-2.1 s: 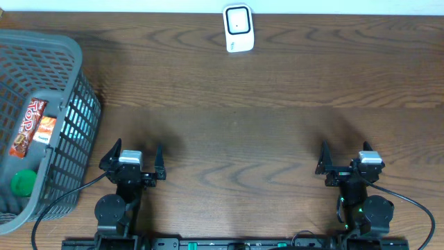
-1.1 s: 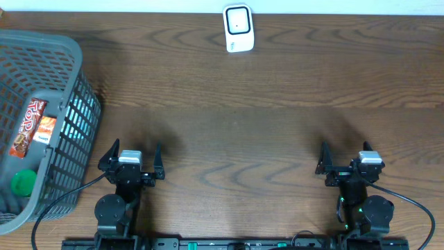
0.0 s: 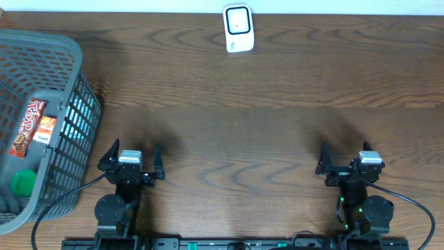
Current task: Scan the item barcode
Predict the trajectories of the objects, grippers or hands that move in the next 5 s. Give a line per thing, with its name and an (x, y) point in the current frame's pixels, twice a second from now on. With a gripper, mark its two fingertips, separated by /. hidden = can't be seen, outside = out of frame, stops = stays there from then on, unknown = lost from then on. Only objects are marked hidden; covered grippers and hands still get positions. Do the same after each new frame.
robot's left gripper: (119, 140)/(156, 144) (119, 140)/(156, 144) (119, 140)/(156, 144) (119, 140)/(156, 144) (119, 141)/(157, 144) (118, 138)/(156, 141) (138, 117)/(175, 131) (148, 117)/(183, 132) (117, 98)/(160, 106) (97, 74)/(141, 70) (57, 74)/(107, 62)

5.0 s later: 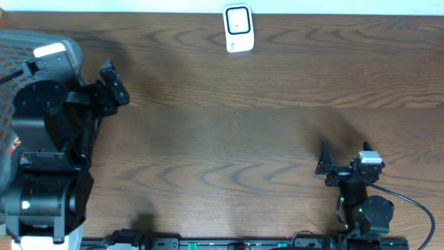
robot's left gripper: (57, 74)/(107, 62) (22, 74)/(77, 54) outside/(42, 57) outside/(41, 55) outside/(1, 66) outside/(2, 113) (2, 166)/(28, 131) (7, 181)/(30, 146) (13, 201)/(31, 166) (24, 202)/(41, 169) (34, 198)/(45, 178)

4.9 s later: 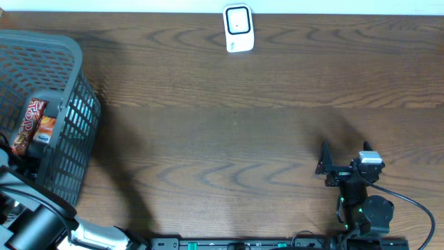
white jar with green lid: hidden hidden hidden hidden (153, 82) (196, 105) hidden (198, 138) hidden (198, 135) (198, 135)
robot's left gripper: (34, 199)/(46, 177) (31, 193)/(42, 171) outside/(5, 124) (43, 90)/(54, 68) (148, 86)/(165, 69) (188, 113)/(209, 105) (194, 109)/(212, 120) (192, 134)/(207, 147) (188, 130)/(204, 151) (184, 121)/(204, 144) (189, 100)/(217, 125)

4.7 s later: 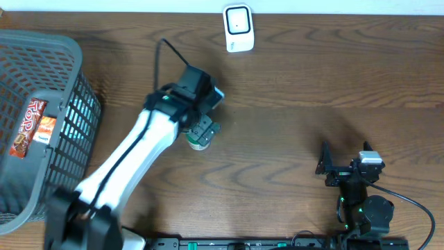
robot's left gripper: (183, 107)/(208, 130) (190, 101)/(218, 125) (174, 93)/(205, 115) (132, 82)/(170, 90) (132, 82)/(170, 90) (132, 82)/(170, 90) (132, 82)/(170, 90) (132, 82)/(170, 90) (132, 75)/(171, 82) (50, 21)/(104, 14) outside

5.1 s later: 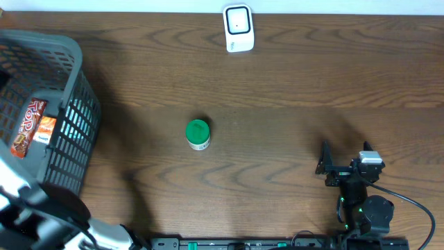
small orange and white packet: (44, 130) (44, 130) (44, 130) (44, 130) (27, 131) hidden hidden (239, 112) stops
robot's left gripper: outside/(1, 84) (22, 130)/(39, 100) (35, 138)/(50, 110) (43, 146)/(59, 119) (36, 146)/(45, 129) (22, 85)/(33, 64) (196, 64)/(216, 58) (230, 108)/(248, 107) (226, 112)/(244, 112) (223, 109)/(243, 109) (220, 112)/(239, 111)

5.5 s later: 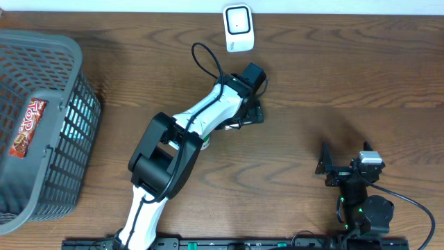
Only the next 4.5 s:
robot's left gripper: (225, 123)/(255, 120) (231, 103)/(266, 103) (166, 98)/(210, 98) (95, 129)/(142, 118) (49, 149)/(95, 122) (26, 136)/(66, 98) outside (24, 136)/(45, 104) (50, 139)/(67, 110) (64, 146)/(80, 118)

